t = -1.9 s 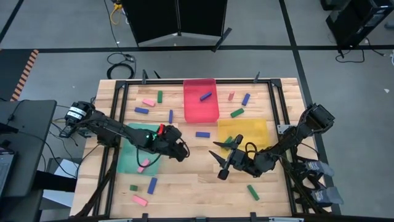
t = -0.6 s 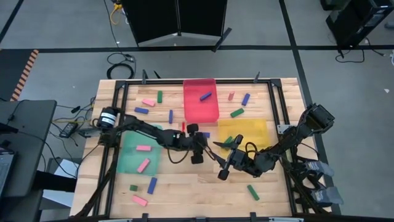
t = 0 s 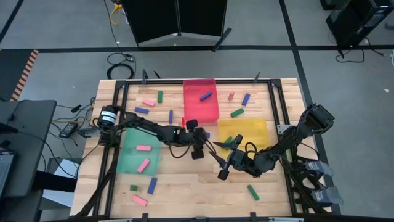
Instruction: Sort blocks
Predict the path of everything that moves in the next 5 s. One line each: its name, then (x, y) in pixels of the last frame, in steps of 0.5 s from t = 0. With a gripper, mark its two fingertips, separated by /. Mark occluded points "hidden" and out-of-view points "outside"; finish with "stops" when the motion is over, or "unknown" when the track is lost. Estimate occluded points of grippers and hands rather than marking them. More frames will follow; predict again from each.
blue block: (206, 96) (206, 96) (206, 96) (206, 96) (206, 96) (206, 96) (205, 95) (209, 102) (209, 110) (209, 116) (208, 116)
robot's left gripper: (204, 134)/(205, 142) (203, 133)/(205, 141) (203, 133)/(204, 140) (202, 132)/(203, 140) (202, 132)/(203, 140) (201, 131)/(202, 138) (202, 132)/(203, 139) (202, 135)/(203, 139) (203, 137)/(203, 141) (206, 137)/(207, 141) (209, 130)/(210, 135)

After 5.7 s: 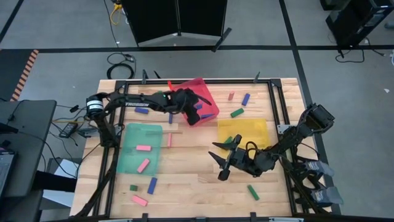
robot's left gripper: (194, 105)/(197, 110) (191, 101)/(195, 109) (181, 126)/(183, 135) (178, 134)/(178, 144) (173, 128)/(174, 138) (172, 125)/(174, 134) (165, 119)/(168, 128) stops
robot's right gripper: (208, 151)/(212, 142) (209, 149)/(213, 141) (219, 125)/(226, 121) (206, 135)/(212, 129) (195, 147)/(198, 140) (228, 112)/(235, 106) (226, 101)/(234, 97) (227, 96)/(237, 91) (227, 96)/(236, 91) (228, 96)/(234, 92) (228, 95)/(232, 94)

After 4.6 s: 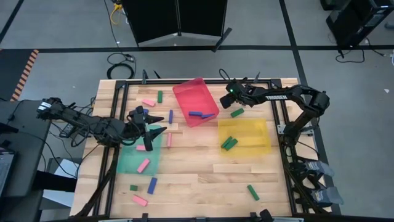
pink block: hidden hidden hidden (174, 131) (151, 149) (152, 162) stops
pink block: (143, 148) (143, 148) (143, 148) (143, 148) (142, 147) (136, 145) stops
robot's left gripper: (164, 118)/(167, 127) (164, 119)/(167, 127) (164, 118)/(167, 127) (164, 115)/(166, 124) (163, 114)/(165, 124) (163, 115)/(166, 124) (168, 113)/(173, 120) (158, 96)/(165, 99) (157, 95)/(164, 97) (157, 98)/(163, 100) (159, 98)/(163, 100)
robot's right gripper: (228, 95)/(233, 93) (227, 95)/(231, 93) (204, 98)/(207, 96) (169, 132)/(171, 128) (147, 144)/(149, 136) (174, 123)/(179, 115) (221, 111)/(228, 105) (223, 116)/(229, 110) (220, 120)/(226, 113) stops

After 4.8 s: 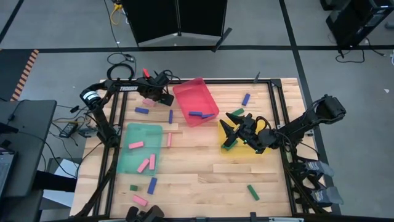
green block: hidden hidden hidden hidden (235, 145) (248, 149) stops
robot's left gripper: (158, 97)/(164, 100) (158, 99)/(161, 100) (179, 101)/(182, 103) (218, 127)/(220, 131) (223, 130)/(227, 141) (201, 120)/(206, 130) (173, 112)/(178, 119) (162, 108)/(167, 114) (161, 111)/(164, 117) (161, 110)/(165, 117) (165, 112)/(169, 119)
robot's right gripper: (220, 120)/(226, 113) (220, 120)/(226, 113) (222, 116)/(228, 109) (231, 115)/(239, 106) (232, 119)/(240, 109) (230, 123)/(237, 114) (215, 125)/(220, 116) (194, 125)/(200, 117) (194, 116)/(201, 109) (235, 97)/(244, 96) (239, 98)/(249, 99)

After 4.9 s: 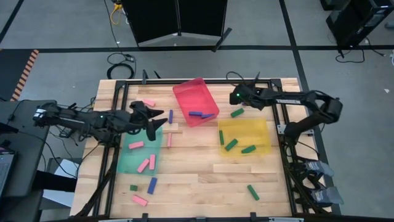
blue block: (246, 99) hidden hidden hidden (190, 105) (189, 106) (188, 108) (187, 110) stops
robot's left gripper: (164, 112)/(168, 119) (165, 113)/(169, 121) (165, 114)/(169, 121) (166, 114)/(170, 122) (169, 115)/(175, 121) (156, 110)/(163, 115) (149, 97)/(154, 104) (151, 96)/(151, 105) (148, 96)/(148, 105) (149, 99)/(149, 108) (149, 103)/(148, 106)
robot's right gripper: (239, 97)/(248, 97) (240, 100)/(250, 101) (240, 100)/(244, 101) (231, 96)/(235, 96) (196, 99)/(199, 97) (187, 98)/(196, 91) (186, 107)/(192, 99) (185, 119)/(190, 109) stops

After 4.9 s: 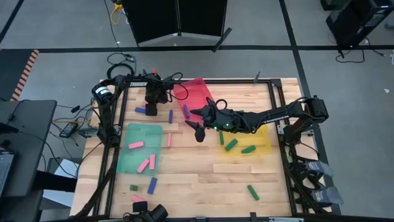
pink block: (150, 102) hidden hidden hidden (145, 155) stops
robot's left gripper: (149, 101)/(148, 106) (148, 101)/(148, 104) (148, 105)/(148, 109) (139, 136)/(139, 140) (140, 135)/(142, 149) (144, 135)/(148, 147) (152, 129)/(154, 142) (149, 123)/(151, 137) (155, 131)/(157, 145) stops
robot's right gripper: (185, 121)/(190, 111) (185, 122)/(190, 112) (185, 121)/(189, 112) (185, 125)/(189, 115) (185, 136)/(188, 125) (185, 137)/(189, 126) (165, 128)/(171, 119) (181, 111)/(189, 104) (235, 107)/(238, 98) (242, 111)/(243, 103) (240, 106)/(241, 98)

